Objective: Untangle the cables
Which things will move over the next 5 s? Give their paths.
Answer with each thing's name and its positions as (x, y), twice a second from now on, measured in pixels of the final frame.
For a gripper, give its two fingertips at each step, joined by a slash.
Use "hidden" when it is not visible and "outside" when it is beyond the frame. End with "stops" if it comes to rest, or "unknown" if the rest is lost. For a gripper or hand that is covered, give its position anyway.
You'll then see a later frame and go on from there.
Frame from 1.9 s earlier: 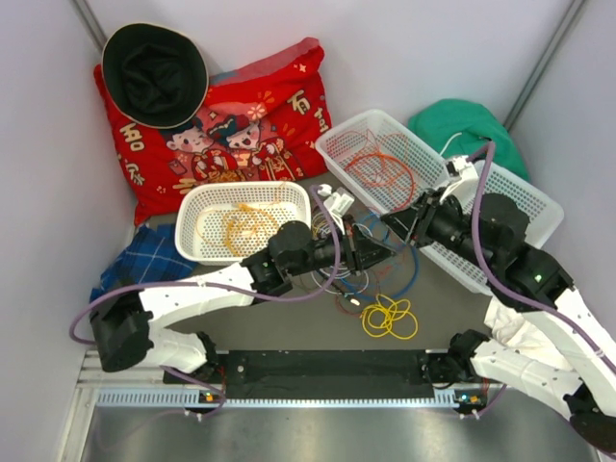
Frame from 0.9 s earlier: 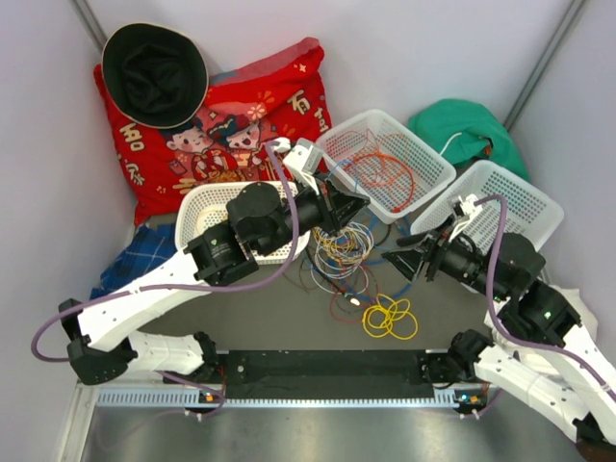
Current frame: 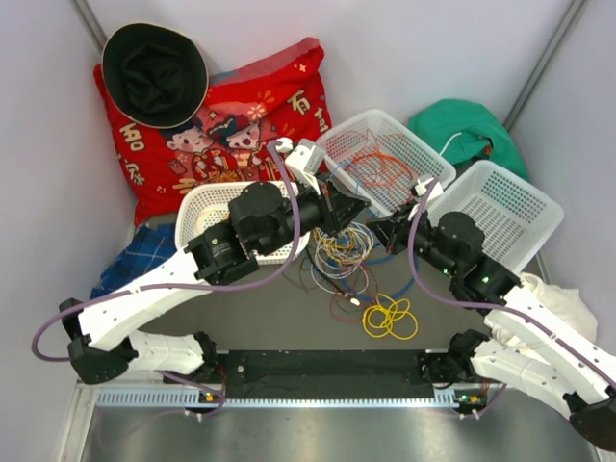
thin blue wire: (352, 185) (432, 188) (454, 166) (472, 191) (472, 225) (469, 232) stops
robot's left gripper: (369, 201)/(369, 201) (316, 209)/(348, 217) (290, 233)/(322, 236) (291, 246)/(322, 248) (294, 257)/(324, 258) (301, 263)/(332, 265) (307, 266)/(337, 268) (307, 269)/(337, 268) (306, 270)/(336, 269) (303, 273)/(333, 271) (302, 274)/(332, 272)
robot's right gripper: (368, 221)/(368, 221) (419, 174)/(419, 174) (460, 151)/(460, 151) (502, 157)/(502, 157) (486, 194)/(500, 204) (433, 205)/(454, 214) (378, 255)/(399, 257) (370, 257)/(391, 258) (340, 255)/(361, 250) (332, 267)/(350, 260) (345, 265)/(345, 265)

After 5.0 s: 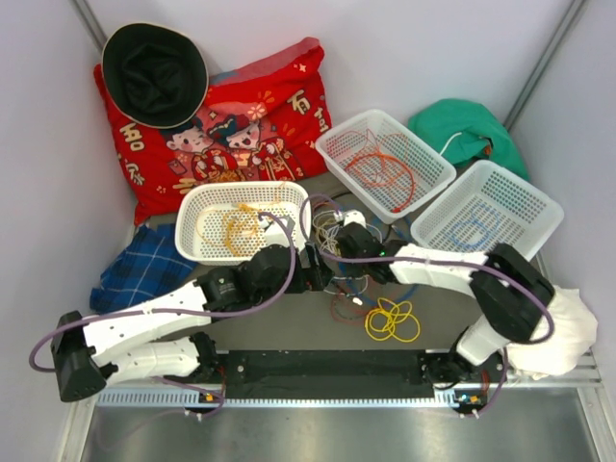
orange-yellow cable: (339, 240) (346, 245) (357, 250) (370, 251) (368, 250) (375, 256) (375, 255) (371, 246) (367, 238) (366, 239) (365, 245)
robot's left gripper: (302, 274)/(332, 272) (304, 270)/(332, 269) (325, 284)/(344, 286) (307, 258)/(332, 260) (321, 238)/(343, 246) (330, 225)/(353, 237) (331, 221)/(349, 236) (363, 235)/(373, 252) (377, 249)/(387, 264) (379, 245)/(393, 257) (387, 251)/(387, 251)
robot's right gripper: (348, 266)/(348, 266) (362, 248)/(362, 248) (373, 231)/(373, 231) (386, 221)/(386, 221) (381, 219)/(381, 219) (383, 229)/(383, 229) (388, 227)/(388, 227) (371, 219)/(371, 219) (367, 210)/(367, 210) (367, 212)/(367, 212) (375, 212)/(392, 208)

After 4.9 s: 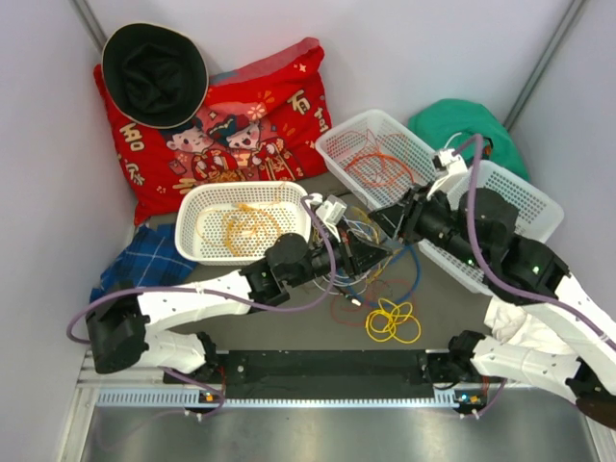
orange-yellow cable: (368, 244) (356, 248) (340, 228) (345, 216) (346, 209) (343, 203) (328, 155) (300, 175) (281, 193) (266, 212) (255, 224)
robot's left gripper: (391, 251)/(391, 251) (377, 238)/(377, 238) (362, 168)/(362, 168) (375, 166)/(375, 166) (379, 155)/(379, 155) (379, 158)/(379, 158) (354, 122)/(354, 122) (327, 108)/(327, 108) (261, 157)/(261, 157) (238, 191)/(266, 183) (239, 186)/(273, 176)
robot's right gripper: (371, 212)/(378, 210) (389, 229)/(409, 225) (389, 247)/(407, 242) (366, 249)/(387, 240) (351, 253)/(372, 244) (361, 248)/(361, 248) (378, 278)/(378, 278) (366, 272)/(389, 271) (374, 249)/(399, 247) (379, 254)/(404, 252) (386, 245)/(411, 241)

